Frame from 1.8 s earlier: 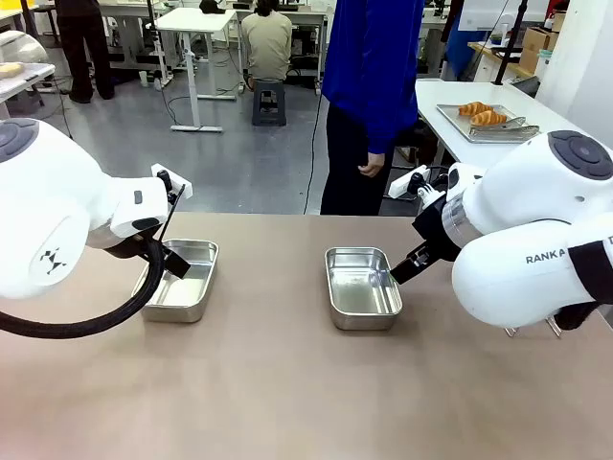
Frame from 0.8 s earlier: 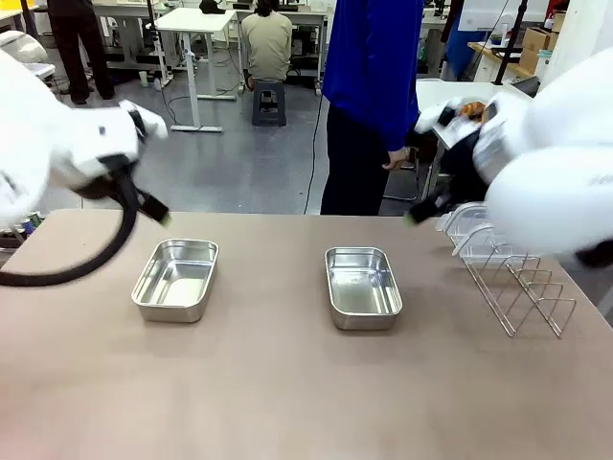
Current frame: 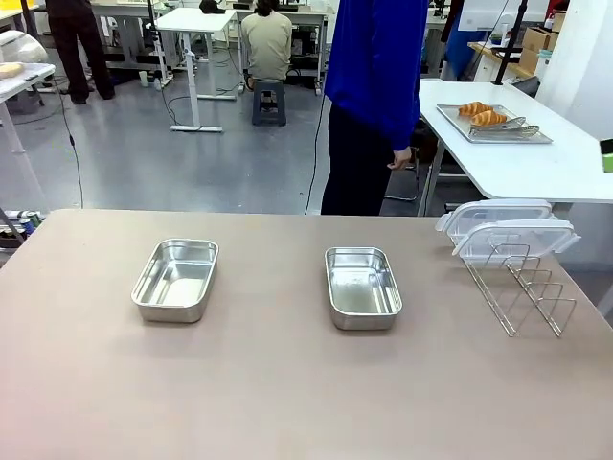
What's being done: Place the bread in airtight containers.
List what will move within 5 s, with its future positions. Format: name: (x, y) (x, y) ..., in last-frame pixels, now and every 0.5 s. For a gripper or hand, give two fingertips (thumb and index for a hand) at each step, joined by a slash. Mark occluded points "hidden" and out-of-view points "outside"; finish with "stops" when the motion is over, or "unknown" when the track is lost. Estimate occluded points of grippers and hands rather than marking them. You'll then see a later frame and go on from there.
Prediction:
golden croissant: (488, 119) (488, 119) (488, 119) (485, 117) (477, 113) (470, 108) (439, 106) (394, 111) (336, 122) (273, 137) (259, 145)
golden croissant: (475, 109) (475, 109) (475, 109) (473, 108) (469, 103) (464, 99) (452, 102) (426, 109) (378, 123) (322, 139) (311, 147)
metal baking tray: (492, 124) (492, 124) (492, 124) (489, 122) (481, 119) (473, 115) (443, 113) (398, 117) (339, 128) (271, 144) (255, 153)
metal tongs: (506, 128) (506, 128) (506, 128) (501, 127) (490, 125) (479, 123) (436, 116) (373, 114) (302, 122) (227, 137) (206, 145)
hand on the left: (388, 166)/(396, 170) (402, 158)/(403, 165) (416, 151)/(411, 160) (429, 143)/(422, 154) (442, 134)/(437, 145) (455, 125)/(453, 137) (408, 115)/(405, 126) (331, 109)/(325, 116) (265, 116)/(257, 122) (196, 130)/(187, 135) (180, 138)/(170, 142)
hand on the right: outside outside outside outside outside (447, 90)/(454, 92) (444, 92)/(453, 95) (437, 100)/(447, 106) (397, 113)/(407, 122) (345, 127)/(357, 138) (338, 133)/(349, 145)
robot's right gripper: (602, 148)/(604, 161) outside stops

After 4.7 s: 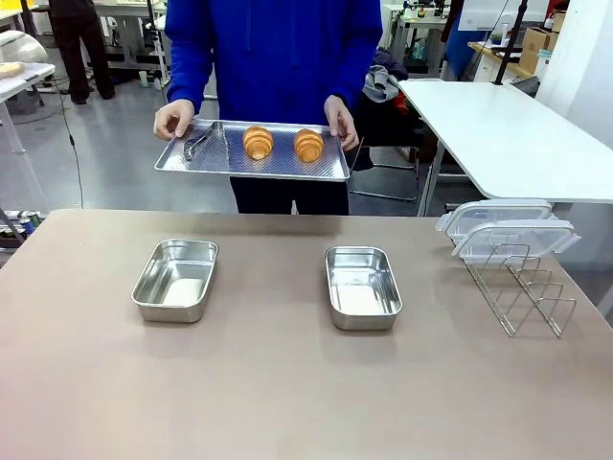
golden croissant: (258, 143) (261, 147) (271, 149) (278, 149) (285, 149) (289, 147) (290, 142) (290, 138) (290, 135) (290, 132) (293, 130)
golden croissant: (308, 146) (313, 148) (325, 151) (331, 152) (337, 153) (341, 151) (341, 145) (341, 141) (341, 138) (341, 135) (344, 133)
metal baking tray: (254, 150) (256, 154) (265, 157) (274, 157) (282, 157) (288, 155) (288, 150) (288, 146) (288, 143) (287, 140) (289, 138)
metal tongs: (207, 143) (205, 147) (215, 147) (224, 147) (233, 147) (239, 146) (241, 141) (241, 137) (240, 135) (239, 132) (241, 129)
hand on the left: (179, 134)/(170, 139) (180, 140)/(170, 145) (191, 138)/(181, 143) (198, 138)/(188, 142) (205, 137)/(195, 142) (209, 136)/(200, 141) (210, 133)/(201, 137) (210, 132)/(201, 135) (209, 130)/(200, 134) (209, 129)/(199, 133) (213, 124)/(203, 129)
hand on the right: (333, 132)/(345, 145) (342, 133)/(352, 146) (353, 138)/(364, 150) (359, 139)/(370, 151) (365, 141)/(375, 152) (370, 141)/(379, 151) (374, 140)/(381, 148) (375, 138)/(381, 146) stops
robot's left gripper: outside outside outside (104, 146)/(72, 142) (98, 199)/(50, 196) (111, 198)/(65, 195) (159, 224)/(116, 223) (173, 255)/(130, 254) (178, 276)/(136, 275) (171, 277)/(140, 277) (160, 282)/(150, 282)
robot's right gripper: outside outside (596, 160)/(597, 171) (482, 172)/(452, 180) (463, 219)/(423, 223) (461, 214)/(422, 219) (429, 252)/(389, 257) (419, 271)/(379, 276) (413, 286)/(373, 291) (403, 291)/(383, 292) (399, 294)/(390, 295)

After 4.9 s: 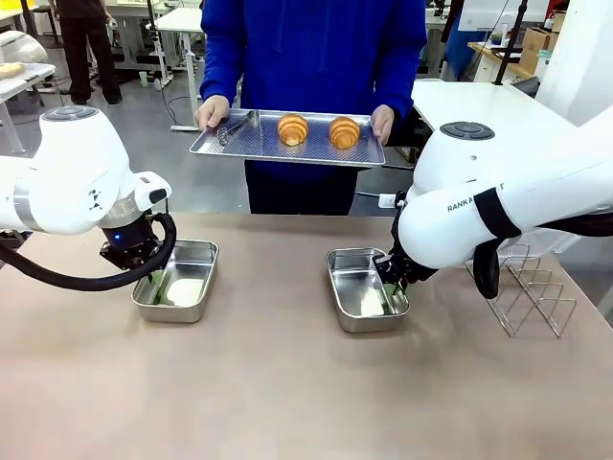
stainless steel container: (176, 280) (175, 280) (179, 256) (179, 224) stops
stainless steel container: (366, 289) (371, 290) (390, 257) (410, 226) stops
golden croissant: (292, 129) (294, 130) (291, 127) (287, 125) (285, 125) (282, 125) (279, 134) (273, 122) (210, 182) (193, 199) (188, 205)
golden croissant: (344, 132) (346, 135) (343, 131) (339, 127) (337, 126) (333, 125) (331, 132) (332, 137) (340, 135) (339, 136) (334, 136)
metal tongs: (240, 129) (242, 127) (239, 126) (237, 126) (236, 126) (234, 126) (268, 96) (262, 100) (209, 144) (214, 134) (229, 117)
hand on the left: (212, 125)/(202, 129) (216, 122)/(207, 126) (214, 123)/(203, 126) (210, 123)/(196, 129) (229, 106)/(205, 122) (252, 122)/(218, 120) (269, 88)/(246, 100) (265, 90)/(247, 103) (225, 130)/(196, 137) (229, 125)/(198, 130) (234, 113)/(206, 118)
hand on the right: (376, 133)/(382, 142) (378, 137)/(384, 145) (375, 132)/(381, 142) (371, 128)/(377, 135) (368, 127)/(375, 134) (365, 125)/(372, 132) (362, 132)/(369, 138) (364, 135)/(371, 142) (370, 132)/(376, 138) (369, 133)/(375, 138) (364, 134)/(371, 139)
robot's left gripper: (157, 282)/(153, 282) (156, 282)/(154, 282) (160, 266)/(158, 266) (158, 226)/(157, 226) stops
robot's right gripper: (396, 294)/(393, 295) (395, 295)/(393, 295) (414, 268)/(411, 267) (440, 226)/(438, 226) stops

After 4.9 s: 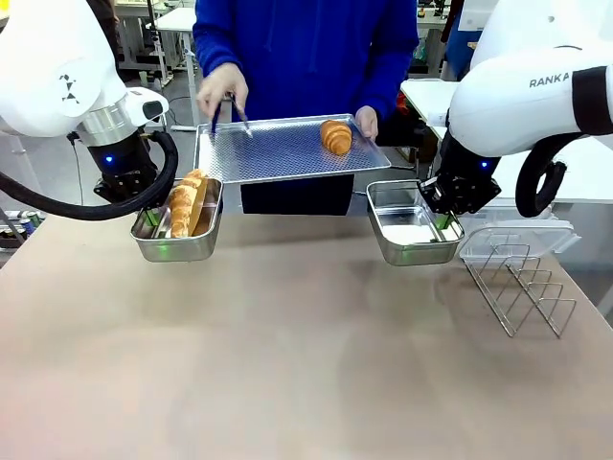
stainless steel container: (179, 219) (179, 219) (176, 225) (172, 257) (181, 284) (186, 292) stops
golden croissant: (188, 205) (188, 205) (187, 211) (185, 243) (193, 271) (199, 280) stops
golden croissant: (336, 137) (323, 134) (312, 131) (308, 130) (315, 129) (326, 130) (332, 132) (334, 132) (333, 130) (324, 134) (324, 131)
metal baking tray: (287, 149) (272, 143) (259, 138) (256, 140) (262, 139) (273, 139) (281, 141) (284, 140) (283, 138) (273, 145) (275, 149)
metal tongs: (229, 115) (228, 123) (225, 131) (220, 134) (226, 132) (236, 133) (243, 134) (246, 133) (249, 129) (292, 112) (307, 110)
hand on the left: (240, 111)/(211, 116) (208, 118)/(188, 126) (180, 125)/(168, 134) (177, 130)/(164, 136) (186, 130)/(172, 136) (197, 131)/(182, 137) (204, 130)/(188, 138) (233, 115)/(207, 133) (254, 115)/(227, 126) (287, 99)/(268, 113) (297, 93)/(283, 109)
hand on the right: (367, 134)/(374, 139) (354, 132)/(360, 137) (342, 130)/(348, 136) (340, 129)/(346, 134) (347, 127)/(354, 133) (358, 129)/(364, 136) (363, 131)/(370, 137) (366, 132)/(373, 137) (365, 130)/(371, 135) (356, 132)/(362, 137) (355, 132)/(362, 137)
robot's left gripper: (158, 224)/(156, 224) (158, 224)/(156, 224) (156, 227)/(155, 227) (147, 268)/(146, 268) (164, 290)/(162, 290) (171, 295)/(161, 296) (180, 283)/(142, 284) (146, 234)/(110, 233) (60, 212)/(52, 199) (52, 205)/(48, 191) (53, 209)/(49, 194)

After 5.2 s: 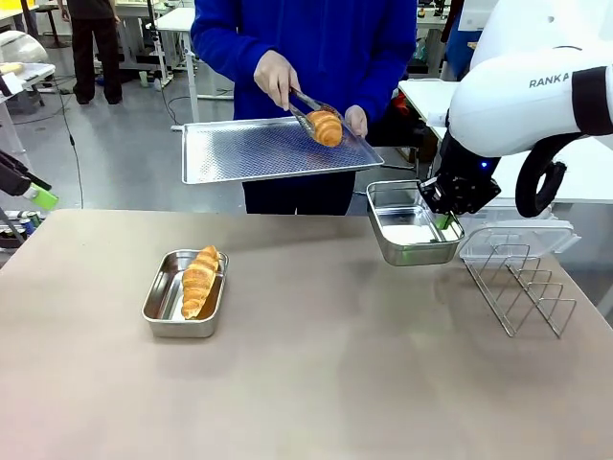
stainless steel container: (413, 222) (413, 222) (413, 222) (413, 223) (397, 246) (390, 263) (386, 278) (387, 282) stops
golden croissant: (325, 128) (396, 195) (399, 219) (399, 225) (385, 247) (377, 264) (373, 279) (373, 284) stops
metal baking tray: (278, 149) (292, 148) (299, 151) (288, 147) (263, 138) (254, 133) (249, 130) (290, 126) (356, 112) (397, 94) (425, 78)
metal tongs: (309, 111) (375, 161) (374, 155) (263, 137) (207, 129) (195, 127) (189, 127) (231, 124) (326, 118) (407, 101) (445, 82)
hand on the left: (298, 92)/(285, 108) (361, 126)/(350, 150) (355, 120)/(342, 145) (265, 123)/(239, 135) (194, 109)/(167, 129) (174, 109)/(153, 129) (165, 114)/(150, 130) (200, 119)/(190, 131) (286, 127)/(293, 139) (379, 111)/(387, 125) (425, 91)/(431, 102)
hand on the right: (356, 131)/(363, 136) (364, 129)/(371, 134) (370, 133)/(376, 137) (368, 134)/(375, 139) (350, 131)/(358, 136) (342, 126)/(349, 130) (337, 120)/(344, 124) (364, 108)/(371, 112) (391, 83)/(400, 87) (387, 66)/(396, 68) (397, 58)/(405, 60)
robot's right gripper: (442, 228)/(440, 228) (442, 228)/(440, 228) (442, 228)/(440, 228) (442, 228)/(440, 228) (428, 250)/(426, 249) (409, 283)/(407, 283) (410, 290)/(408, 290) (420, 288)/(404, 287) (431, 270)/(403, 267) (444, 180)/(405, 174) (493, 160)/(482, 162)

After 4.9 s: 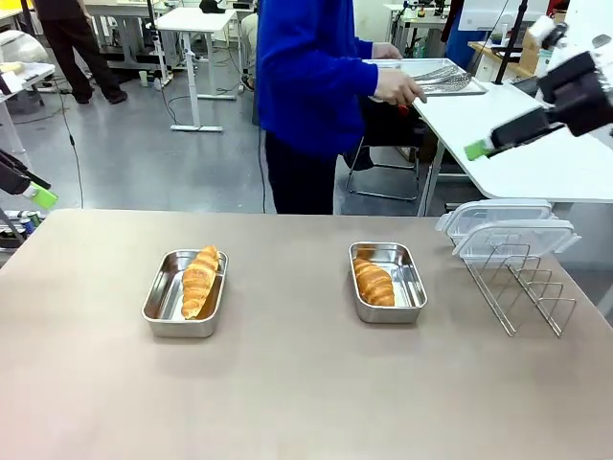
metal baking tray: (420, 78) (447, 81) (475, 90) (500, 114) (502, 125) stops
metal tongs: (441, 81) (465, 85) (490, 93) (514, 120) (514, 131) stops
hand on the left: (419, 91)/(425, 102) (450, 92)/(455, 102) (481, 99)/(485, 109) (508, 127)/(509, 138) (511, 137)/(510, 146) (464, 136)/(464, 145) (423, 145)/(426, 153) (400, 155)/(407, 161) (385, 161)/(385, 167) (341, 171)/(334, 177) (292, 148)/(289, 157)
hand on the right: (393, 57)/(401, 59) (413, 60)/(422, 63) (430, 61)/(439, 66) outside outside outside outside outside outside (405, 150)/(407, 157) (413, 174)/(411, 182)
robot's right gripper: (484, 156)/(467, 155) (504, 172)/(498, 178) (503, 171)/(496, 176) (504, 171)/(497, 176) (515, 175)/(512, 196) (515, 197)/(533, 234) (514, 200)/(529, 238) (512, 212)/(526, 249) (516, 234)/(517, 238) (515, 226)/(520, 239) (520, 228)/(522, 234)

